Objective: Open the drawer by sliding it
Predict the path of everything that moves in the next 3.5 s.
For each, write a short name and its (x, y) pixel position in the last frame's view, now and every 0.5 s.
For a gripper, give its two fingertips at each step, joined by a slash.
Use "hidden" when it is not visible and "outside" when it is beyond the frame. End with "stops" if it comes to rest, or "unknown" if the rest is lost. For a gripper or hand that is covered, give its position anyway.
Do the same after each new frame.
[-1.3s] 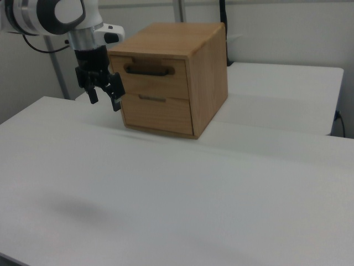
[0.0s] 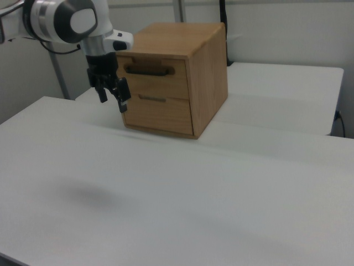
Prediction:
wooden drawer with black handle: (164, 66) (164, 66) (164, 66) (164, 66) (159, 71) (145, 85) (138, 91) (133, 97)
gripper: (124, 111)/(107, 101) (141, 90)/(139, 69) (144, 81)/(145, 65) (145, 76)/(145, 72) (142, 79)/(142, 75) (118, 99)/(118, 95) (106, 113)/(105, 103) (102, 110)/(83, 99)

